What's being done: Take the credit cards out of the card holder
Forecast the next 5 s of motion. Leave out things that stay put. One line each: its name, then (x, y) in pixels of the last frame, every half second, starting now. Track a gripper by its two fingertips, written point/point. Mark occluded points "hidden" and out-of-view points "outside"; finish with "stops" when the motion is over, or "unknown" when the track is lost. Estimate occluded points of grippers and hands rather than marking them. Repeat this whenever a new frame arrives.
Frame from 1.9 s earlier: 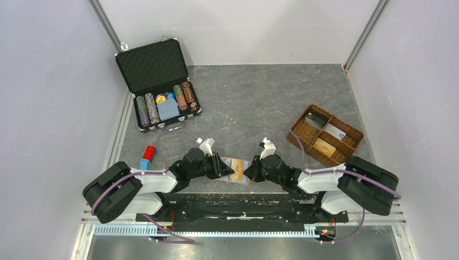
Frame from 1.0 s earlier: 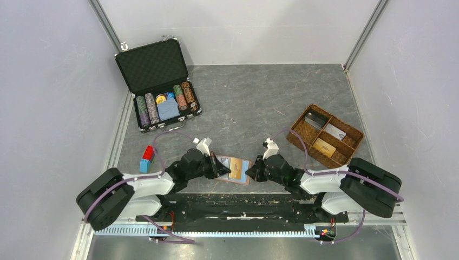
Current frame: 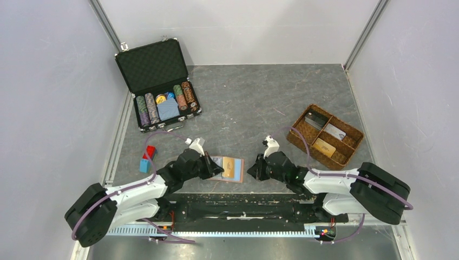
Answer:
robot's right gripper: (248, 171)/(249, 171) (240, 171)/(242, 170) (241, 169)/(241, 169) (241, 169)/(242, 169) (243, 169)/(244, 169) (244, 170)/(245, 169) (241, 171)/(243, 170) stops

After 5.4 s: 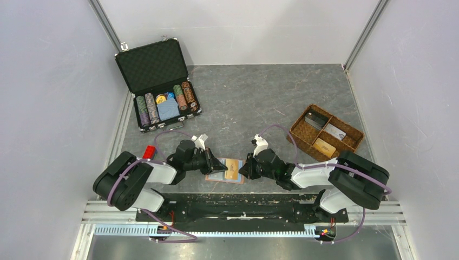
robot's left gripper: (227, 168)/(227, 168) (227, 168)/(227, 168) (226, 168)/(226, 167) (225, 168)/(226, 167) (225, 167)/(225, 167) (221, 166)/(221, 166) (216, 162)/(216, 162) (213, 167)/(214, 166) (216, 167)/(220, 165) (223, 168)/(227, 166) (226, 168)/(226, 168)

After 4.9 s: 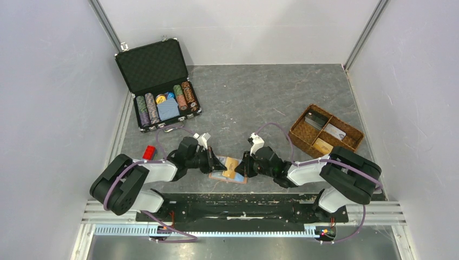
gold credit card: (230, 168) (220, 162) (223, 158) (231, 166) (231, 168) (234, 158) (270, 132) (321, 133) (330, 136) stops
robot's left gripper: (226, 168)/(226, 168) (217, 163)/(217, 163) (219, 159)/(219, 159) (225, 167)/(225, 167) (226, 168)/(226, 168) (224, 166)/(227, 167) (209, 157)/(222, 159) stops
robot's right gripper: (236, 169)/(237, 169) (237, 170)/(239, 169) (237, 164)/(242, 159) (241, 165)/(244, 158) (239, 165)/(240, 162) (240, 159)/(240, 159) (276, 133)/(276, 133) (327, 136)/(327, 136) (333, 138)/(333, 138) stops

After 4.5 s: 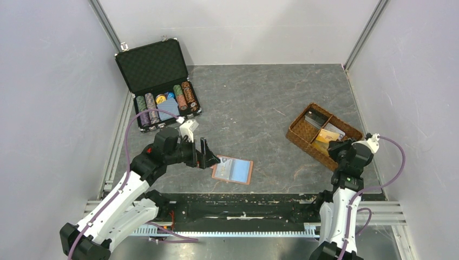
gold credit card: (327, 137) (327, 136) (326, 139) (325, 142) (324, 143) (323, 144) stops
robot's right gripper: (330, 142)/(330, 142) (331, 140)/(331, 140) (330, 141)/(330, 141) (327, 145)/(327, 145) (326, 144)/(326, 145) (326, 142)/(327, 145) (327, 142)/(330, 147) (327, 142)/(332, 149) (326, 144)/(333, 151) (326, 131)/(333, 136) (284, 137)/(290, 139)

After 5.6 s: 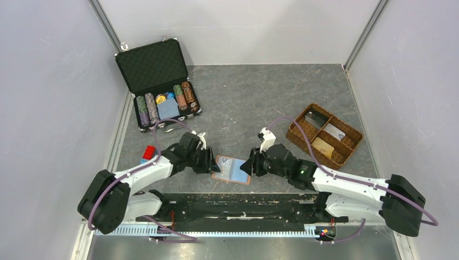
robot's left gripper: (214, 171)/(220, 171) (223, 175)/(228, 174) (222, 168)/(223, 168) (221, 172)/(221, 172) stops
robot's right gripper: (241, 166)/(246, 165) (239, 165)/(244, 164) (235, 170)/(239, 168) (234, 167)/(237, 166) (233, 168)/(236, 167) (233, 169)/(237, 168) (235, 168)/(236, 168) (237, 168)/(237, 168) (243, 166)/(243, 166) (240, 168)/(242, 168) (236, 171)/(238, 170)

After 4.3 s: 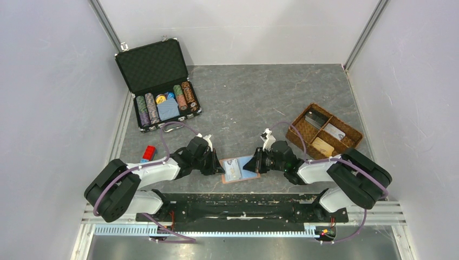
silver-white credit card: (232, 170) (231, 170) (231, 170) (231, 170) (236, 169) (237, 169) (246, 165) (248, 158) (244, 161) (239, 165) (235, 175)
robot's left gripper: (224, 172)/(224, 172) (224, 172)/(224, 172) (224, 172)/(224, 172) (224, 172)/(224, 172) (225, 172)/(226, 172) (226, 172)/(227, 172) (226, 172)/(227, 171) (221, 165)/(231, 164) (231, 158)/(239, 156) (236, 157)/(236, 157) (234, 169)/(234, 169)
robot's right gripper: (243, 167)/(244, 167) (236, 170)/(238, 170) (236, 170)/(238, 170) (236, 171)/(237, 170) (242, 170)/(242, 170) (243, 170)/(243, 170) (251, 165)/(251, 165) (255, 159)/(255, 159) (248, 162)/(248, 162) (246, 166)/(247, 165) (244, 157)/(245, 154)

